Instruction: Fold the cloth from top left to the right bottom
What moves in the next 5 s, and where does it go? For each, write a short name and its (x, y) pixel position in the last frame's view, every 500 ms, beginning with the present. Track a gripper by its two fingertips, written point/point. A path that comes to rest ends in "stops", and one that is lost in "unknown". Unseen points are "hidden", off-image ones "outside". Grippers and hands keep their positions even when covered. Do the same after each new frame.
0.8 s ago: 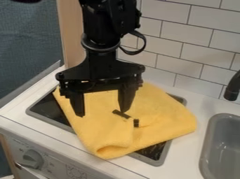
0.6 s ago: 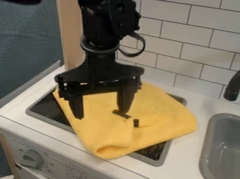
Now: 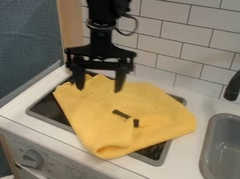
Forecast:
yellow cloth: (122, 114) (122, 114) (122, 114) (122, 114) (121, 113) (118, 112) (117, 109) (120, 108) (125, 108) (129, 119) (130, 121)
black robot gripper: (80, 90)/(117, 92) (71, 78)/(102, 79) (66, 73)/(92, 75) (66, 78)/(90, 81) (68, 82)/(85, 84) (72, 82)/(80, 82) (75, 77)/(79, 76) (94, 69)/(98, 68) (125, 64)/(129, 64) (134, 101)/(139, 103) (139, 129)/(145, 131)

